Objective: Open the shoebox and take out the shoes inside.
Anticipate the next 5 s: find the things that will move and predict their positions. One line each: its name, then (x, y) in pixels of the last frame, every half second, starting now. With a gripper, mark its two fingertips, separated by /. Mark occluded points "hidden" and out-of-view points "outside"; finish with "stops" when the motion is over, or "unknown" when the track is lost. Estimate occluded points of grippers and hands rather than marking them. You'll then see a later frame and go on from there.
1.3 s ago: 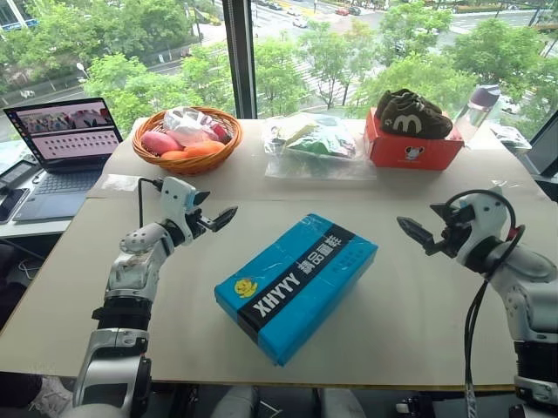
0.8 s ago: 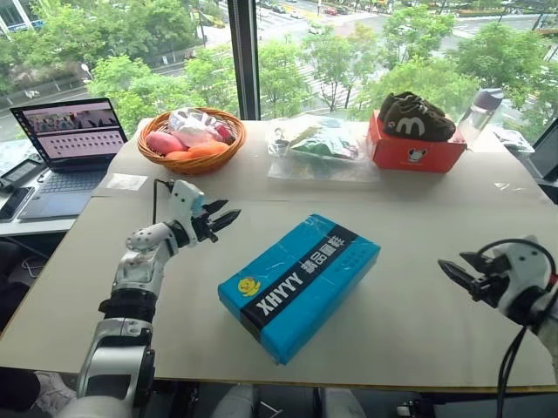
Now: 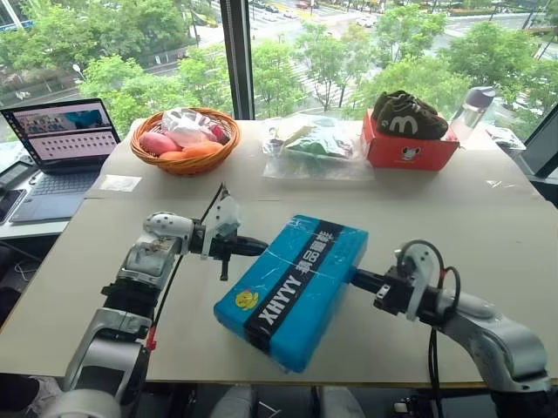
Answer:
blue shoebox: (294, 292) (306, 285) (318, 279) (328, 274) (324, 273) (319, 269) (314, 269) (311, 268) (308, 266) (295, 265) (278, 268)
left gripper: (268, 245)/(269, 248) (274, 245)/(274, 249) (280, 246)/(280, 249) (279, 245)/(280, 248) (234, 208)/(239, 222) (191, 180)/(204, 211) (176, 170)/(195, 206) (183, 172)/(201, 208) (190, 173)/(208, 209) (181, 167)/(202, 205) (155, 147)/(182, 189)
right gripper: (349, 273)/(347, 276) (353, 254)/(351, 257) (357, 235)/(356, 239) (366, 227)/(365, 230) (376, 254)/(376, 257) (360, 220)/(360, 223) (331, 191)/(331, 194) (335, 217)/(336, 220) (340, 242)/(341, 246) (318, 247)/(319, 251) (275, 241)/(276, 245)

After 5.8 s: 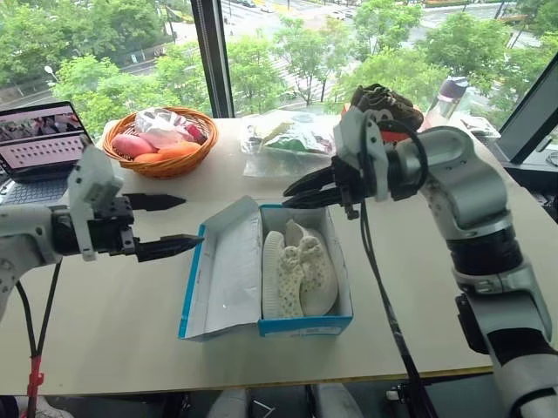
blue shoebox: (266, 270) (266, 270) (268, 267) (264, 256) (259, 242) (260, 233) (270, 228) (273, 223) (279, 219) stops
white shoe: (312, 272) (312, 272) (314, 266) (304, 242) (293, 216) (293, 197) (312, 194) (320, 177) (367, 172) (426, 191) (431, 204)
white shoe: (282, 279) (282, 279) (284, 274) (273, 257) (261, 236) (259, 222) (277, 218) (297, 216) (314, 217) stops
left gripper: (187, 200)/(204, 239) (214, 202)/(226, 240) (215, 204)/(228, 242) (214, 202)/(228, 241) (213, 202)/(226, 239) (209, 200)/(223, 238) (197, 197)/(211, 235) (187, 195)/(202, 234) (200, 194)/(214, 233) (219, 193)/(232, 230) (225, 191)/(238, 229)
right gripper: (283, 193)/(282, 204) (302, 226)/(307, 260) (306, 233)/(303, 248) (306, 214)/(303, 221) (306, 188)/(305, 193) (313, 170)/(311, 173) (333, 175)/(329, 178) (342, 158)/(337, 162) (382, 154)/(378, 158) (442, 176)/(432, 182) (453, 179)/(425, 194)

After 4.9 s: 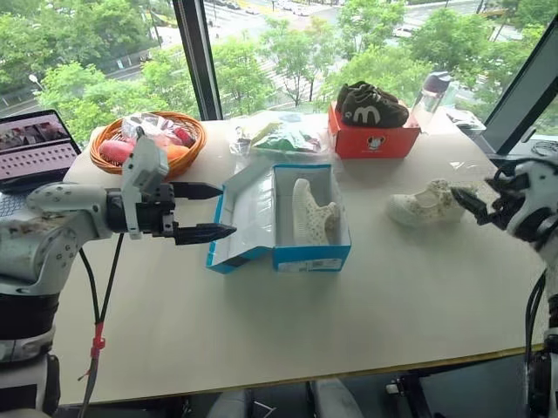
white shoe: (431, 205) (434, 204) (429, 205) (428, 205) (429, 205) (420, 203) (435, 208) (427, 203) (420, 200) (412, 194) (415, 195)
white shoe: (314, 217) (314, 217) (314, 217) (316, 216) (317, 214) (281, 206) (353, 116) (455, 192) (453, 217) (440, 214) (446, 213)
left gripper: (224, 192)/(237, 229) (230, 189)/(242, 226) (221, 199)/(238, 234) (223, 201)/(242, 236) (224, 202)/(243, 236) (224, 199)/(244, 233) (233, 196)/(248, 231) (257, 194)/(267, 231) (260, 193)/(270, 230) (250, 190)/(262, 227) (232, 186)/(249, 218)
right gripper: (485, 180)/(451, 189) (325, 175)/(323, 214) (309, 200)/(321, 233) (321, 206)/(330, 233) (324, 210)/(330, 222) (291, 181)/(293, 192) (370, 95)/(371, 107) (481, 182)/(478, 189) (463, 222)/(459, 226) (453, 195)/(435, 218) (470, 172)/(459, 201)

